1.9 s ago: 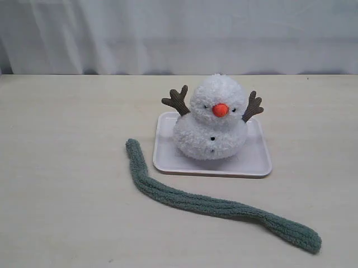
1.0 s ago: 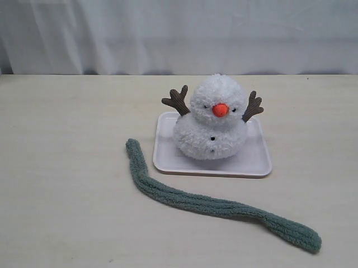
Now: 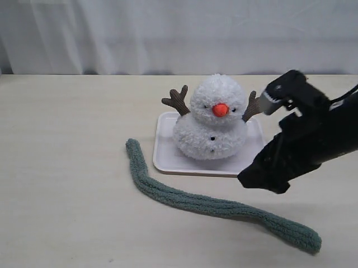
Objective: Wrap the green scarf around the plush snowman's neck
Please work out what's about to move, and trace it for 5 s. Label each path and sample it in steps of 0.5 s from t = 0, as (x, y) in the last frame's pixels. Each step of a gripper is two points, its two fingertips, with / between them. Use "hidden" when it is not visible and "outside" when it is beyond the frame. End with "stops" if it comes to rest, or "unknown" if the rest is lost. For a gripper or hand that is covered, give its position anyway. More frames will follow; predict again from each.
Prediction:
green scarf: (215, 204) (215, 204) (215, 204) (216, 189) (217, 150) (220, 112) (211, 91) (199, 78) (206, 79) (201, 98) (217, 106)
robot's right gripper: (241, 178)/(267, 153) (240, 215)/(257, 181) (237, 225)/(253, 192) (242, 212)/(246, 204) (232, 167)/(233, 165) (235, 48)/(237, 45) outside (203, 25)/(205, 22) (235, 24)/(237, 22) (219, 62)/(221, 61) (250, 87)/(252, 86)

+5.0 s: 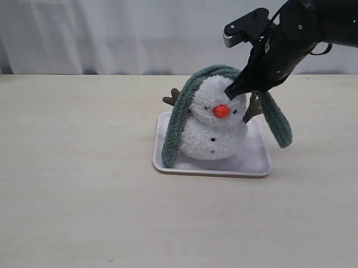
green scarf: (217, 106) (210, 116) (211, 116) (211, 116) (211, 116) (211, 116) (211, 116) (211, 116) (210, 116) (210, 117) (210, 123)
robot's right gripper: (250, 87)/(252, 86) (243, 116)/(250, 111) (244, 119)/(264, 104) (257, 81)/(270, 72) (247, 56)/(249, 55) (249, 72)/(250, 72) (244, 92)/(246, 92) (243, 99)/(244, 99) (221, 72)/(222, 72) (218, 66)/(219, 65) (214, 90)/(216, 90)

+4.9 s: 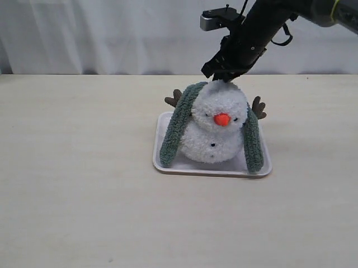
robot's right gripper: (214, 86)/(216, 85) (213, 93)/(215, 92) (207, 61)/(208, 60) (191, 89)/(192, 88) (184, 108)/(185, 107) (191, 100)/(193, 99) (150, 91)/(170, 81) (131, 120)/(158, 112) (144, 140)/(176, 136) (146, 148)/(176, 141) (156, 141)/(165, 139)

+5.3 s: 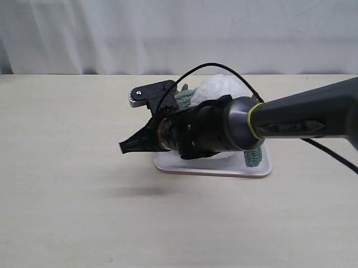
green scarf: (210, 122) (220, 122) (224, 125) (225, 129) (225, 130) (223, 132) stops
robot's right gripper: (152, 134)/(154, 134) (191, 131)/(193, 130) (215, 143)/(217, 141) (226, 157)/(227, 155) (238, 148)/(239, 146) (243, 174)/(254, 150) (190, 96)/(193, 93) (186, 105)/(188, 104) (184, 107)/(186, 106) (222, 60)/(251, 47) (257, 128)/(281, 123)

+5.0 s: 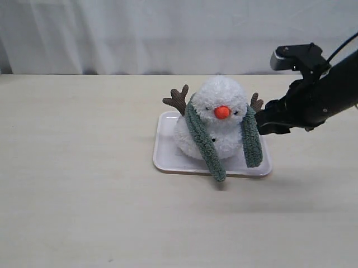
green scarf: (223, 133) (223, 133) (223, 133) (220, 136) (217, 143) stops
robot's right gripper: (257, 128)/(281, 123) (243, 145)/(263, 138) (248, 144)/(250, 144) (236, 143)/(238, 142) (232, 169)/(234, 169) (228, 166)/(229, 166) (209, 171)/(228, 170) (203, 180)/(220, 181) (184, 180)/(197, 184) (223, 93)/(225, 92) (306, 83)/(309, 82)

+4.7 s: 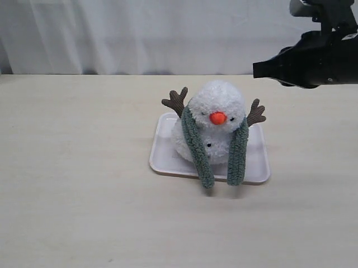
green scarf: (215, 143) (215, 143) (214, 143) (213, 145) (216, 151) (216, 157) (213, 158) (212, 156) (210, 154) (210, 154) (213, 156)
white plush snowman: (211, 123) (211, 123) (211, 123) (210, 124) (211, 130) (212, 135) stops
white rectangular tray: (210, 149) (210, 149) (210, 149) (209, 149) (210, 154) (211, 158) stops
robot's right gripper: (261, 70)/(264, 70) (261, 111)/(275, 111) (235, 139)/(252, 139) (232, 135)/(234, 135) (246, 133)/(248, 133) (245, 157)/(247, 157) (217, 164)/(235, 165) (208, 180)/(227, 181) (195, 182)/(210, 184) (183, 183)/(193, 189) (169, 179)/(179, 182)

